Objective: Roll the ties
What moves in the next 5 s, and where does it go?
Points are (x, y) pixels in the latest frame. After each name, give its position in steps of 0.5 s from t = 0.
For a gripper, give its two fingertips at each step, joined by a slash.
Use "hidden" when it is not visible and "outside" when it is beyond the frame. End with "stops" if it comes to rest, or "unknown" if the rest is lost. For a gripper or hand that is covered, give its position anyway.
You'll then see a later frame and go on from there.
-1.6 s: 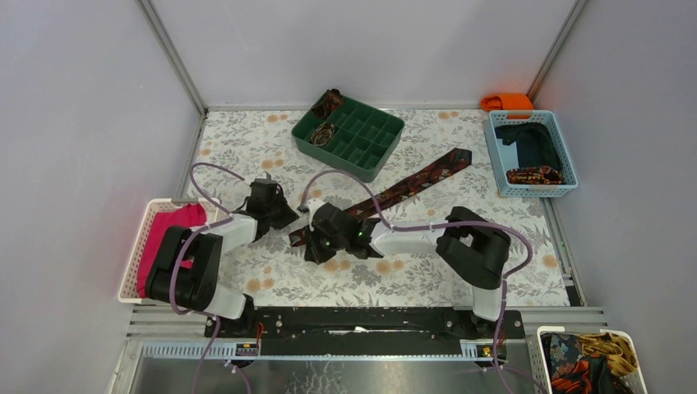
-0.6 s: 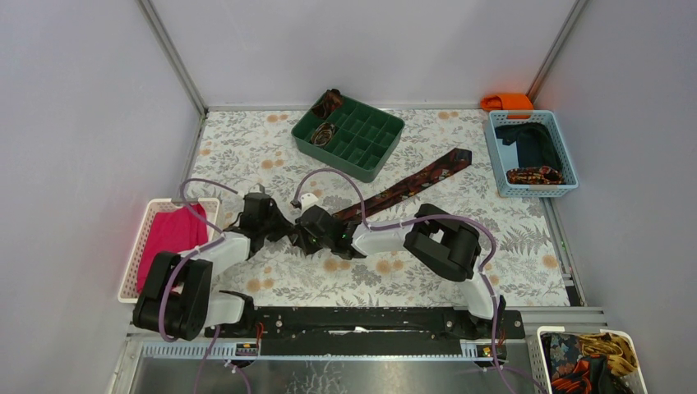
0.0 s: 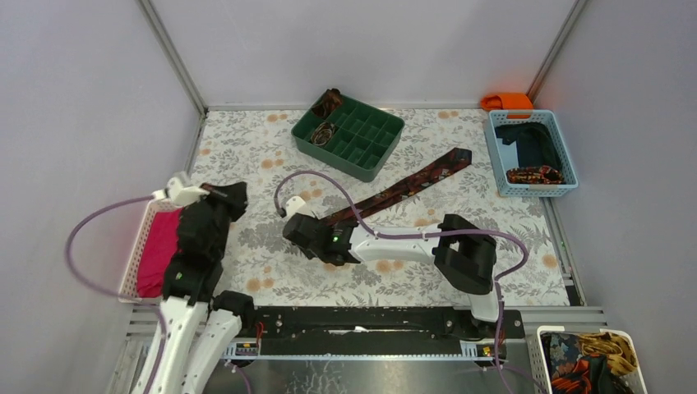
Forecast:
dark red patterned tie: (390, 197) (391, 197) (392, 196) (393, 195) (394, 192) (396, 190) (397, 188) stops
robot's left gripper: (246, 182)/(246, 182) (219, 192)/(219, 191) (220, 193)/(220, 193) (220, 193)/(220, 192) (220, 193)/(221, 192) (240, 190)/(240, 190) (274, 191)/(274, 191) (302, 189)/(302, 189) (304, 186)/(304, 186) (310, 191)/(310, 191) (317, 188)/(317, 188)
robot's right gripper: (307, 244)/(315, 236) (288, 245)/(300, 232) (288, 247)/(299, 234) (293, 238)/(304, 229) (294, 227)/(299, 224) (298, 226)/(300, 225) (308, 218)/(310, 218) (313, 213)/(314, 213) (323, 214)/(324, 214) (331, 218)/(333, 219) (335, 217)/(339, 217)

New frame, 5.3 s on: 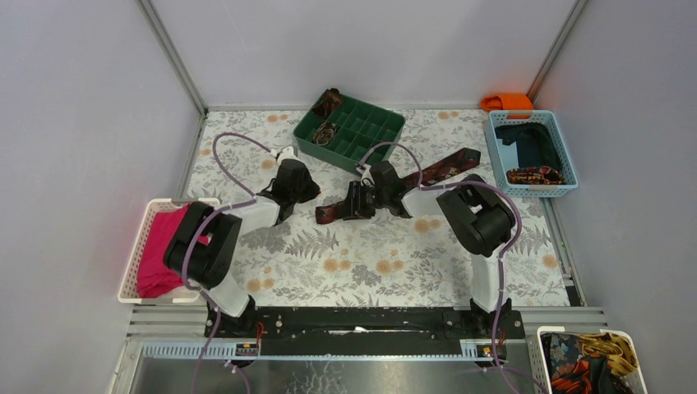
robot's left gripper: (319, 185)/(319, 185) (323, 190)/(323, 190) (323, 192)/(323, 192) (324, 191)/(324, 191) (324, 191)/(324, 191) (320, 166)/(320, 166) (275, 150)/(275, 150) (272, 161)/(272, 161) (274, 163)/(274, 163) (296, 179)/(296, 179) (316, 193)/(316, 193)
robot's right gripper: (337, 216)/(343, 217) (336, 225)/(336, 225) (330, 235)/(330, 235) (324, 224)/(324, 224) (321, 220)/(321, 220) (338, 217)/(338, 217) (311, 203)/(311, 203) (318, 213)/(318, 213) (332, 209)/(332, 209) (335, 209)/(337, 208) (337, 223)/(337, 223)

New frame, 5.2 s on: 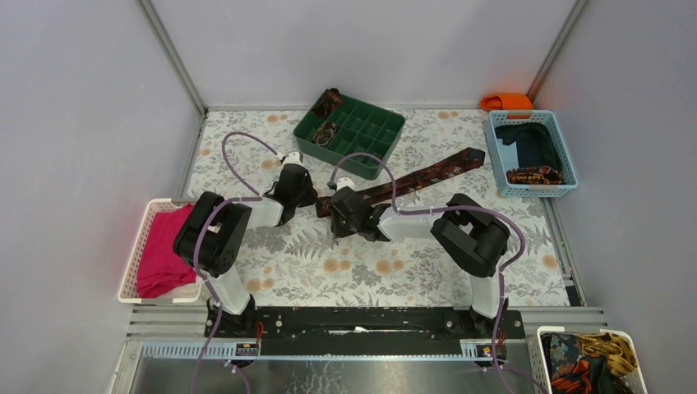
robot's left gripper: (316, 191)/(316, 191) (318, 179)/(318, 179) (323, 191)/(323, 191) (321, 189)/(321, 189) (300, 146)/(300, 146) (262, 157)/(262, 157) (264, 162)/(264, 162) stops
robot's right gripper: (333, 229)/(333, 229) (325, 223)/(325, 223) (324, 218)/(324, 218) (325, 218)/(325, 218) (343, 217)/(344, 217) (309, 212)/(321, 204) (314, 213)/(329, 202) (316, 209)/(331, 199) (311, 206)/(327, 195) (309, 209)/(325, 198) (315, 206)/(332, 196)

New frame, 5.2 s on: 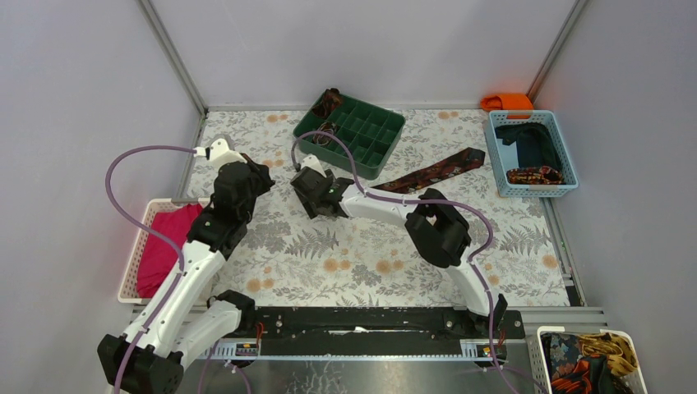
dark red patterned tie: (406, 184) (406, 184) (410, 182) (399, 186) (381, 197) (381, 198) (383, 197) stops
robot's left gripper: (267, 165)/(267, 165) (267, 165)/(267, 165) (268, 165)/(268, 165) (270, 166)/(270, 166) (274, 166)/(274, 166) (292, 177)/(292, 177) (302, 180)/(302, 180) (306, 183)/(306, 183) (318, 191)/(318, 191) (322, 204)/(322, 204) (326, 203)/(326, 203)
robot's right gripper: (315, 207)/(333, 197) (322, 209)/(340, 199) (333, 199)/(342, 195) (326, 210)/(332, 208) (307, 234)/(312, 233) (318, 229)/(322, 229) (318, 226)/(327, 227) (327, 226)/(338, 225) (335, 222)/(347, 220) (336, 220)/(348, 218) (342, 217)/(349, 215)

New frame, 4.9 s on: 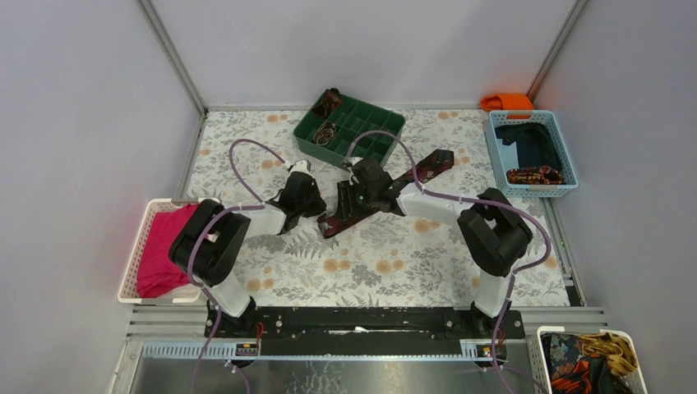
robot's left gripper: (326, 202)/(326, 202) (327, 203)/(327, 203) (333, 205)/(333, 205) (340, 209)/(340, 209) (324, 183)/(324, 183) (268, 159)/(268, 159) (263, 171)/(263, 171) (266, 171)/(266, 171) stops
robot's right gripper: (337, 217)/(348, 214) (343, 245)/(343, 245) (340, 241)/(340, 241) (335, 233)/(335, 233) (354, 233)/(354, 233) (331, 223)/(341, 216) (317, 234)/(330, 220) (323, 230)/(336, 216) (334, 218)/(340, 213) (329, 222)/(333, 219) (310, 235)/(313, 233)

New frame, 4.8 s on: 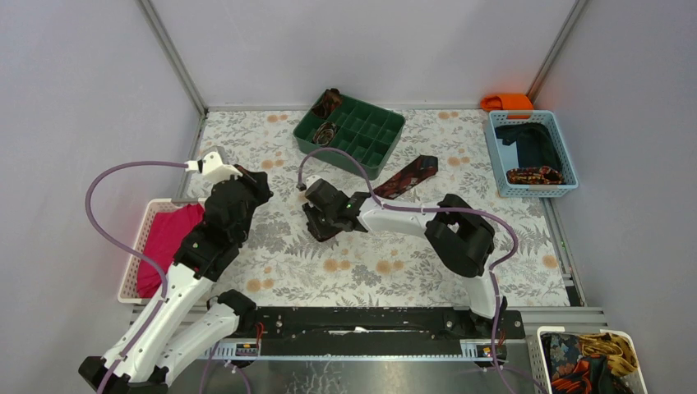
robot's left gripper: (267, 172)/(267, 172) (275, 171)/(275, 171) (290, 170)/(290, 170) (295, 171)/(295, 171) (307, 179)/(307, 179) (317, 193)/(317, 193) (324, 202)/(324, 202) (325, 208)/(325, 208) (317, 204)/(317, 204) (260, 171)/(260, 171) (254, 181)/(254, 181)
robot's right gripper: (315, 231)/(319, 229) (314, 232)/(318, 231) (326, 225)/(328, 225) (330, 224)/(338, 224) (334, 223)/(346, 221) (349, 225)/(349, 225) (351, 245)/(351, 245) (335, 234)/(335, 234) (342, 234)/(342, 234) (333, 228)/(341, 220) (315, 239)/(327, 221)

